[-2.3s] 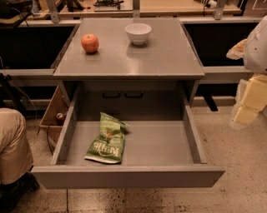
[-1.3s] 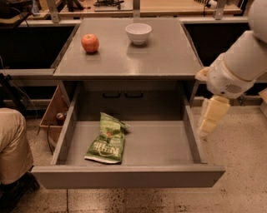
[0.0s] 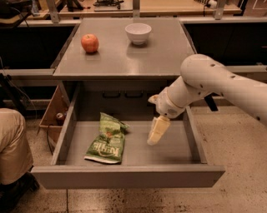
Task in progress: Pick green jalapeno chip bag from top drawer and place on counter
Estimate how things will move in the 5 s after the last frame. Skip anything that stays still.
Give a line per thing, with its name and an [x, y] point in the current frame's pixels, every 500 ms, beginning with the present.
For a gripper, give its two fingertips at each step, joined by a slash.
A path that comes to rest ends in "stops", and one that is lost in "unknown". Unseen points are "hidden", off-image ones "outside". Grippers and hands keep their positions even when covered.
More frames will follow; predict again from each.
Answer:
green jalapeno chip bag: [108, 139] [108, 139] [108, 139] [108, 138] [109, 135] [110, 131] [115, 130] [122, 125] [129, 113] [133, 102] [133, 94]
robot gripper: [151, 143]/[149, 100] [136, 143]/[139, 103] [122, 142]/[130, 106] [112, 140]/[123, 110] [112, 134]/[120, 114] [113, 127]/[118, 118] [117, 122]/[121, 117] [123, 116]/[128, 110] [131, 103]/[135, 97] [136, 92]/[140, 85] [135, 84]/[140, 76]

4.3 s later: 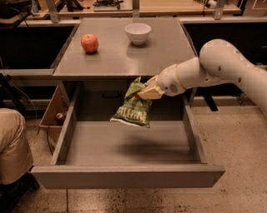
green jalapeno chip bag: [133, 104] [133, 97] [132, 89] [132, 77] [133, 59] [137, 48] [140, 44] [142, 45] [143, 49] [144, 51] [144, 52]
robot gripper: [136, 95]/[140, 88] [135, 86]/[140, 79] [135, 78]/[139, 70] [135, 66]/[139, 57] [136, 48]/[141, 38] [140, 38]/[145, 28] [143, 35]/[148, 25] [146, 36]/[150, 27] [147, 40]/[151, 31] [147, 42]/[152, 34] [147, 42]/[152, 35]

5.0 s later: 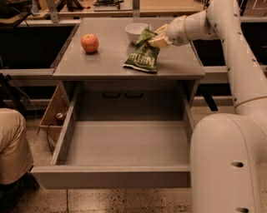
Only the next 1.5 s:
robot gripper: [147, 42]/[152, 35] [148, 50]/[154, 28] [148, 57]/[157, 21] [157, 57]/[165, 16]

